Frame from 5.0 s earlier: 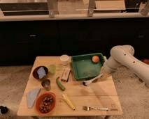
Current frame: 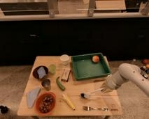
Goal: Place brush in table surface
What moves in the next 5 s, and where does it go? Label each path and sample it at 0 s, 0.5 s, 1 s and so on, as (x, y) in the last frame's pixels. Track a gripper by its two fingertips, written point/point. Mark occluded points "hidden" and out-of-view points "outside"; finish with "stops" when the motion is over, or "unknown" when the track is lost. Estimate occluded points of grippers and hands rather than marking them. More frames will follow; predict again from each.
white dish brush with black bristles: (90, 94) (90, 94) (90, 94) (90, 95) (90, 95) (90, 96) (90, 96) (89, 96) (88, 96) (88, 95) (88, 94)
robot's right gripper: (102, 92)/(102, 90) (102, 93)/(101, 91) (102, 95)/(101, 92) (101, 96)/(100, 92) (102, 97)/(101, 93) (102, 98)/(100, 92) (101, 95)/(101, 94) (101, 94)/(100, 93) (99, 94)/(99, 92) (101, 98)/(97, 88) (103, 100)/(97, 84)

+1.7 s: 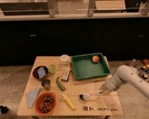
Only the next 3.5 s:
robot's right gripper: (101, 96)/(100, 91) (101, 96)/(100, 92) (102, 98)/(100, 92) (101, 95)/(101, 94) (100, 94)/(100, 93) (100, 96)/(98, 91) (102, 99)/(97, 85) (103, 100)/(97, 84)

